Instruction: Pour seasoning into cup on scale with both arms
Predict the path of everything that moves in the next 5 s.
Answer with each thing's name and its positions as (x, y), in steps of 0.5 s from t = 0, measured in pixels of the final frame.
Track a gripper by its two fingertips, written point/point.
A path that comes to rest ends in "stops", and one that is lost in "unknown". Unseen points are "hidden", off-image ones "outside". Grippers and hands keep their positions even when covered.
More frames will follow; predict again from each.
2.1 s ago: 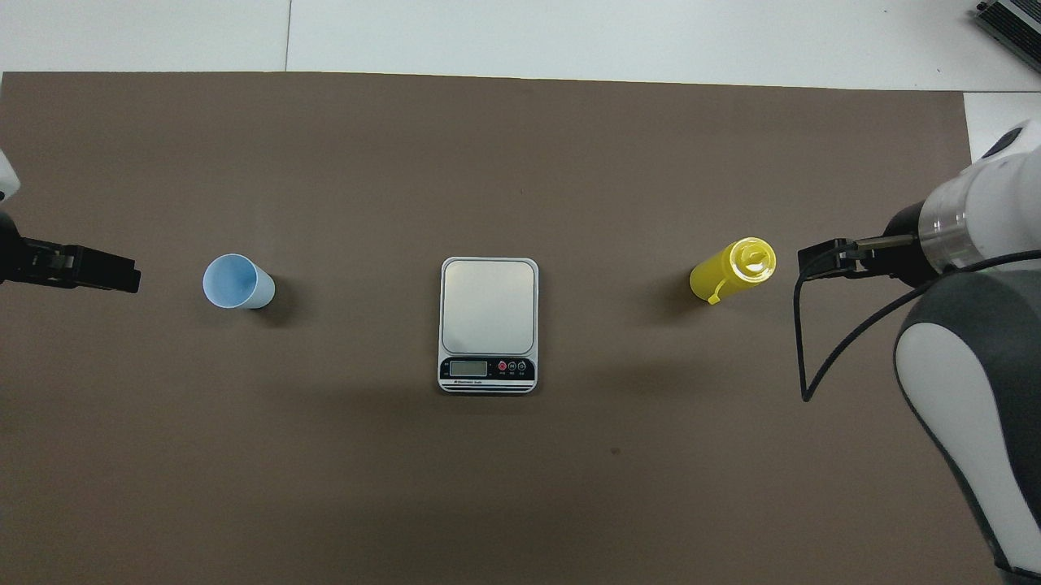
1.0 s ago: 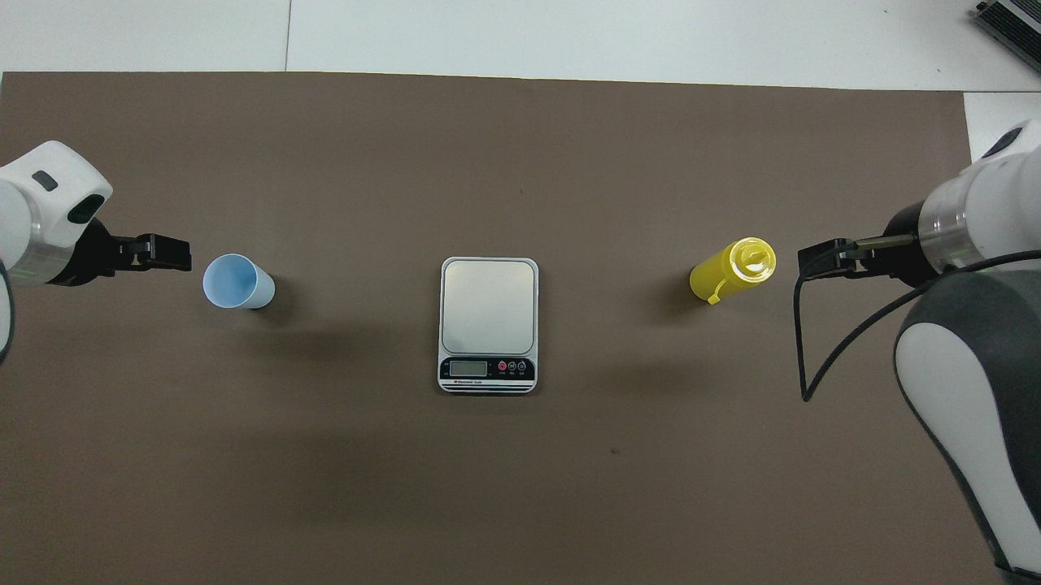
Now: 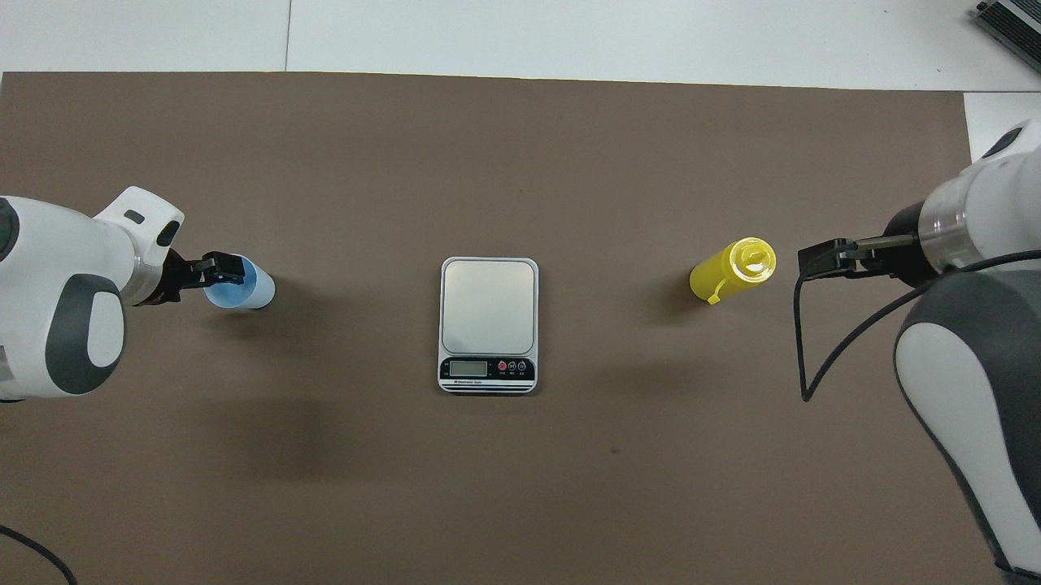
blue cup: (239, 283) (240, 283) (238, 274) (255, 252) (345, 247) (441, 268) (479, 283) (485, 286) stops
robot's left gripper: (233, 273)/(174, 290) (239, 280)/(189, 295) (220, 285)/(217, 286) (206, 255)/(203, 256) (333, 253)/(331, 254) (425, 273)/(422, 273) (457, 287)/(455, 288) (461, 288)/(459, 289) (471, 287)/(455, 290) (436, 252)/(372, 265) (330, 248)/(256, 249)

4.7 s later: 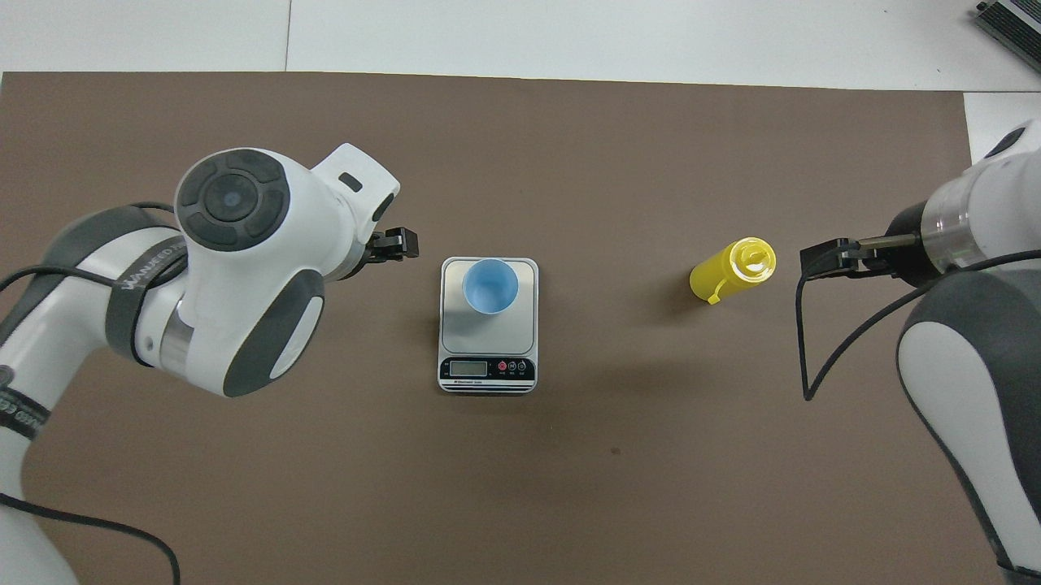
robot's left gripper: (391, 249)/(322, 257) (283, 248)/(206, 245) (202, 262)/(121, 257) (156, 259)/(67, 251) (162, 262)/(73, 254) (133, 262)/(42, 256) (140, 268)/(51, 262) stops
robot's right gripper: (892, 266)/(811, 269) (916, 266)/(834, 266) (929, 271)/(846, 269) (893, 294)/(814, 303) (867, 281)/(820, 326) (838, 296)/(816, 351) (800, 285)/(783, 339) (770, 264)/(751, 317) (737, 256)/(714, 307) (736, 245)/(706, 293) (718, 245)/(695, 277)

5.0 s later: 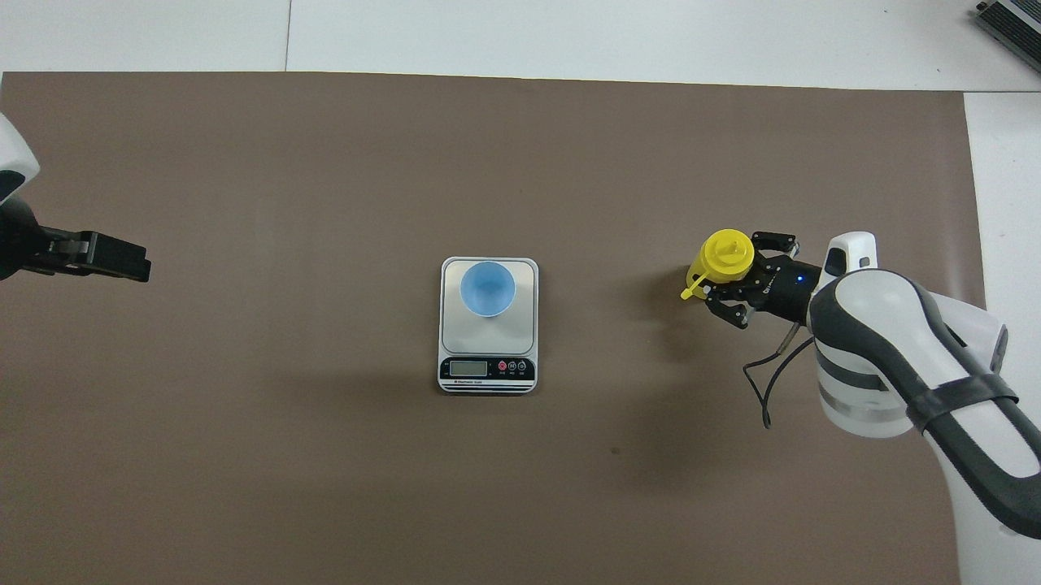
yellow squeeze bottle: (719, 265) (705, 256) (680, 259) (639, 278) (618, 284) (601, 290) (588, 289) (582, 289) (589, 293) (593, 280) (594, 270)
robot's right gripper: (718, 245)/(695, 276) (696, 237)/(677, 267) (686, 244)/(671, 275) (655, 260)/(644, 294) (625, 255)/(617, 290) (598, 270)/(593, 306) (600, 260)/(597, 296) (594, 263)/(592, 300) (597, 272)/(596, 310) (608, 250)/(605, 288) (605, 246)/(602, 282)

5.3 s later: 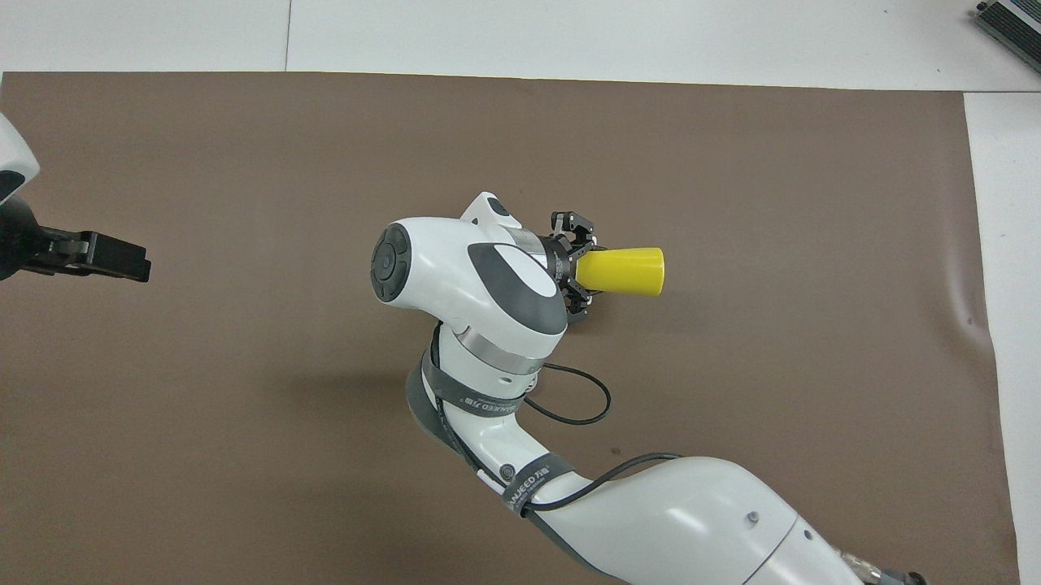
yellow squeeze bottle: (589, 270) (583, 273) (587, 273) (609, 276) (638, 281) (653, 255) (692, 248) (702, 283) (706, 298) (710, 308) (720, 312)
robot's right gripper: (600, 249)/(598, 285) (595, 252)/(593, 288) (596, 251)/(596, 287) (622, 252)/(617, 289) (665, 267)/(656, 303) (671, 243)/(657, 277) (694, 239)/(681, 272) (701, 268)/(689, 300) (699, 285)/(684, 315) (715, 276)/(688, 330) (748, 280)/(726, 336)

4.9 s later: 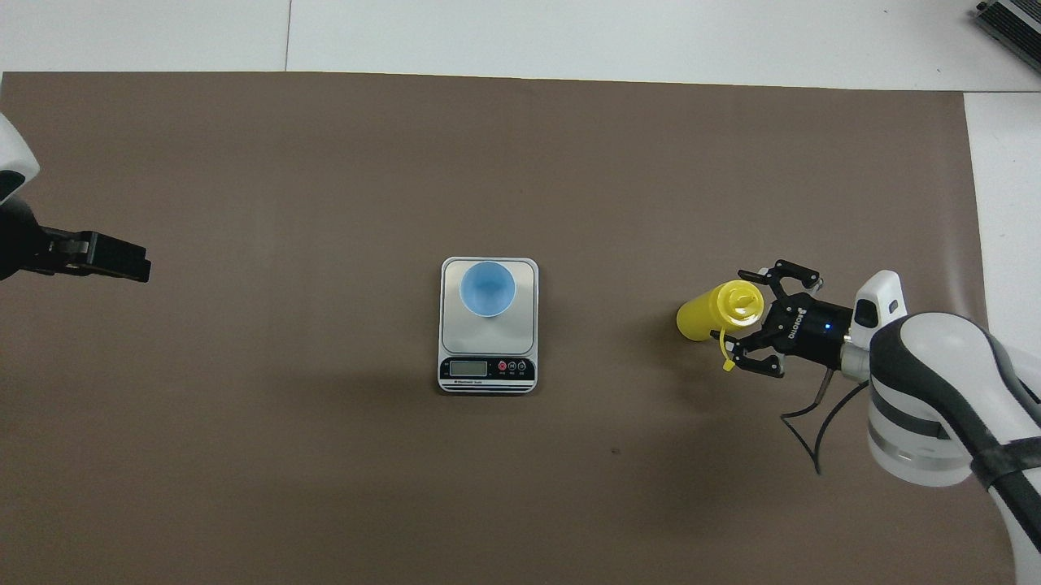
robot's right gripper: (737, 276)/(712, 331) (791, 287)/(776, 346) (842, 278)/(824, 341) (849, 277)/(819, 344) (814, 292)/(752, 339) (823, 317)/(739, 336) (903, 297)/(814, 300) (910, 297)/(821, 294) (933, 295)/(844, 289) (929, 289)/(840, 285) (921, 294)/(831, 290)

